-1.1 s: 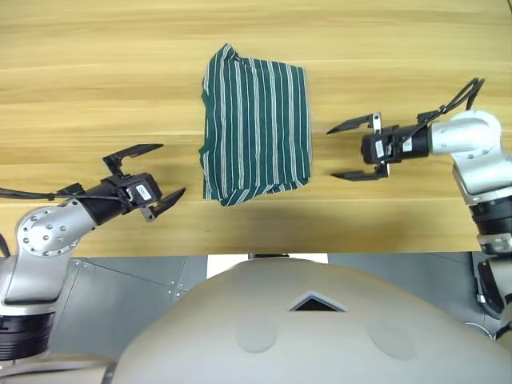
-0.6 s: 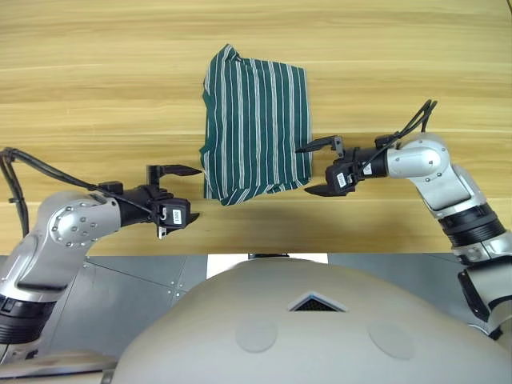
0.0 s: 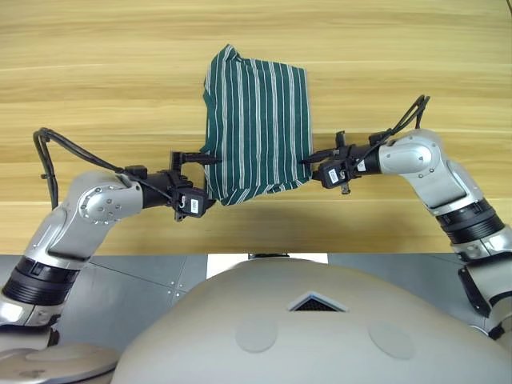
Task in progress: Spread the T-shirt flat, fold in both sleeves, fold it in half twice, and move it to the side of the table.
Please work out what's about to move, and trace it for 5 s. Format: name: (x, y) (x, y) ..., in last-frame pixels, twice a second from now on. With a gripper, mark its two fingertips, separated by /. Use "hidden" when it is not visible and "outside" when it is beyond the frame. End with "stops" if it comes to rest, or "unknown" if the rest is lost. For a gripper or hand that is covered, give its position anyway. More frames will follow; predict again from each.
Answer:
green striped T-shirt: (256, 127) (257, 128) (256, 133) (259, 134) (265, 128) (265, 120) (263, 114) (264, 112) (300, 107) (388, 102) (458, 98)
left gripper: (222, 160)/(216, 201) (220, 172)/(216, 190) (219, 190)/(218, 195) (220, 176)/(219, 181) (222, 135)/(221, 140) (194, 80)/(203, 88) (153, 53)/(175, 58) (142, 76)/(168, 74) (144, 87)/(170, 86) (123, 82)/(151, 81) (106, 78)/(136, 77)
right gripper: (299, 162)/(307, 178) (301, 167)/(304, 171) (303, 171)/(305, 174) (308, 156)/(309, 160) (311, 121)/(312, 127) (314, 85)/(312, 99) (295, 83)/(293, 98) (257, 110)/(259, 114) (246, 104)/(248, 107) outside outside

